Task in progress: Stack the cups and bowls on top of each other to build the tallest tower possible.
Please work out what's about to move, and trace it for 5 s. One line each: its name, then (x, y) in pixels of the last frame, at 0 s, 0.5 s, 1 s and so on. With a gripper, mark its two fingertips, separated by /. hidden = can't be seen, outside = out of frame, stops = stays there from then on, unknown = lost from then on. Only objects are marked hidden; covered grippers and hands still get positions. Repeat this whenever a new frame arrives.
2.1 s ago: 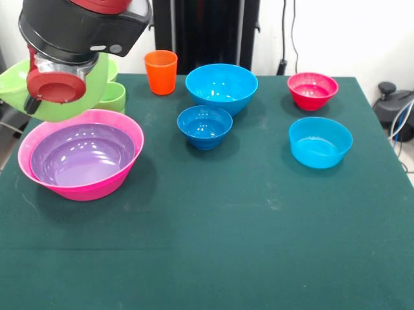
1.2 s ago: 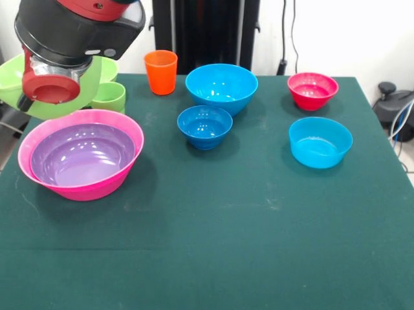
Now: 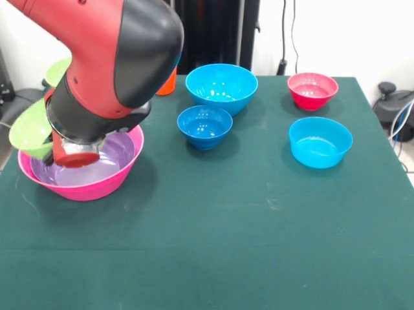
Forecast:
large light green bowl: (61, 131) (78, 150) stops
gripper: (46, 150)/(46, 150) (44, 170)/(40, 146) (36, 164)/(33, 139) (25, 143)/(23, 118) (14, 109)/(15, 83) (50, 109)/(51, 85) (99, 136)/(98, 114) (131, 156)/(130, 134) (154, 159)/(151, 137) (197, 167)/(194, 144) (241, 183)/(238, 158)

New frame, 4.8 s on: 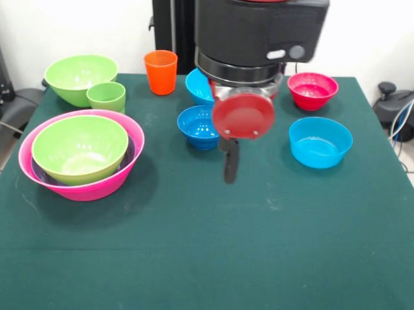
gripper: (219, 174)/(216, 150) (254, 185)/(252, 161) (267, 189)/(265, 163) (251, 173)/(250, 148) (207, 150)/(211, 126) (190, 139)/(195, 116) (197, 157)/(201, 133) (233, 194)/(235, 168) (278, 196)/(283, 170) (316, 178)/(320, 153) (327, 162)/(332, 136)

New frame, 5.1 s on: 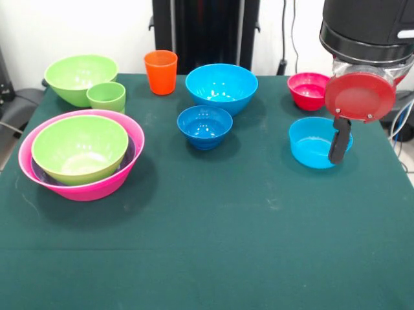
gripper: (330, 156)/(334, 131) (333, 154)/(336, 129) (338, 160)/(341, 135) (330, 159)/(334, 135) (318, 154)/(323, 130) (307, 152)/(314, 129) (293, 170)/(302, 147) (287, 193)/(296, 172) (294, 208)/(303, 186) (315, 204)/(325, 182) (342, 199)/(350, 175)

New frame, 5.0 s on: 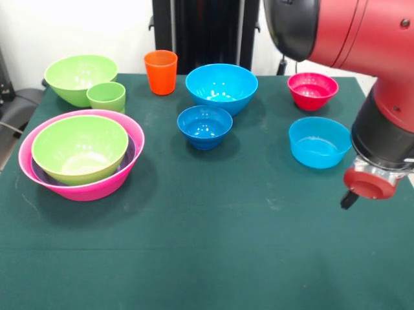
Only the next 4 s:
gripper: (340, 200)/(348, 177) (350, 192)/(358, 168) (350, 169)/(360, 147) (335, 152)/(347, 131) (317, 161)/(330, 141) (302, 172)/(315, 153) (300, 174)/(313, 155) (300, 174)/(313, 155) (296, 174)/(310, 154)

